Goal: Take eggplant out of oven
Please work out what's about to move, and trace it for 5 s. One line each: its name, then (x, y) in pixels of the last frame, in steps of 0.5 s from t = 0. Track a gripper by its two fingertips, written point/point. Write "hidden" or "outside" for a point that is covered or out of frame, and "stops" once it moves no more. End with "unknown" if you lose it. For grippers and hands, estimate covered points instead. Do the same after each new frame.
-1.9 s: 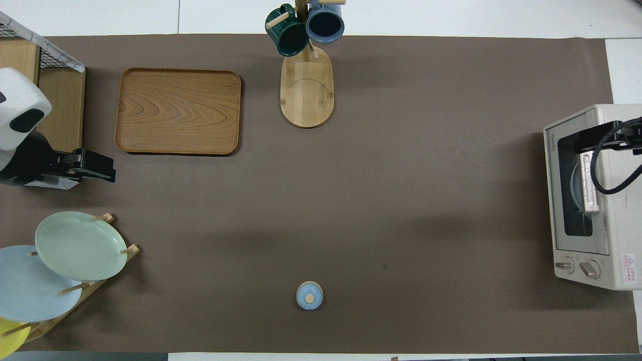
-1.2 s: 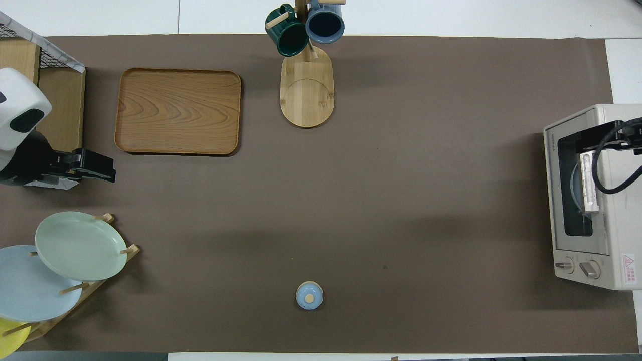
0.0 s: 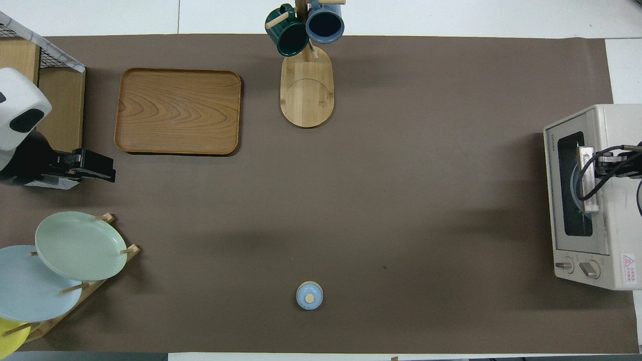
toaster oven door: (579, 183) (579, 183) (570, 183) (550, 183) (531, 186) (522, 188) stops
light blue plate: (601, 187) (601, 187) (601, 187) hidden hidden hidden hidden hidden (570, 183) (565, 178) hidden
robot's right gripper: (596, 173)/(596, 173) (588, 179)/(587, 179) (580, 179)/(580, 179) (535, 181)/(534, 181) (490, 178)/(490, 178) (475, 181)/(475, 181) (479, 175)/(466, 174) (536, 172)/(516, 170) (542, 183)/(524, 182) (529, 185)/(528, 185) (492, 168)/(491, 168)

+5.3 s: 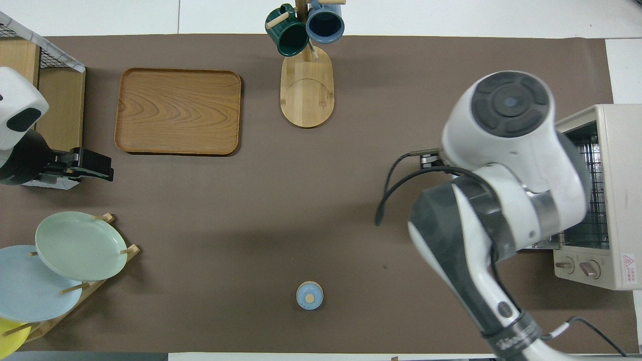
toaster oven door: (521, 189) (521, 189) (521, 189) (521, 189) (521, 189) (521, 189) (521, 189) (521, 189) (531, 187) (560, 183) (573, 183)
light blue plate: hidden (338, 180) (318, 191) (315, 198) stops
dark purple eggplant: hidden (352, 185) (332, 194) (324, 200) (328, 201) (328, 201) (328, 201) hidden (321, 194) (279, 164) (216, 128)
robot's left gripper: (104, 171)/(51, 174) (97, 162)/(43, 167) (87, 157)/(33, 163) (90, 156)/(37, 162) (136, 154)/(85, 156) (275, 164)/(232, 164) (336, 191)/(299, 189) (346, 198)/(312, 195) (332, 195)/(320, 194) (286, 156)/(273, 157) (197, 119)/(185, 121)
robot's right gripper: (433, 168)/(432, 168) (320, 175)/(319, 175) (275, 190)/(274, 190) (280, 189)/(269, 188) (369, 161)/(368, 161) (455, 185)/(454, 185) (475, 187)/(475, 187) (478, 188)/(477, 188) (484, 185)/(484, 185) (552, 168)/(551, 168) (570, 167)/(568, 168)

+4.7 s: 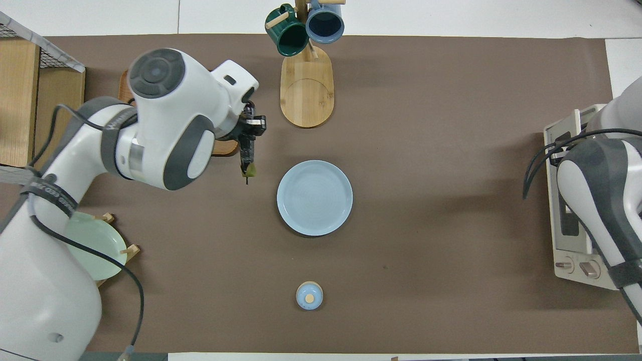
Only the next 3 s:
dark purple eggplant: (247, 140) (200, 121) (181, 114) stops
robot's left gripper: (252, 134)/(240, 136) (187, 112)/(175, 114) (186, 107)/(170, 109) (179, 102)/(143, 106) (116, 124)/(68, 129) (104, 169)/(52, 173) (102, 175)/(48, 179)
robot's right gripper: (564, 167)/(564, 167) (571, 165)/(560, 165) (589, 157)/(541, 162) (583, 148)/(533, 154) (589, 153)/(538, 159) (593, 155)/(542, 160) (597, 155)/(546, 160)

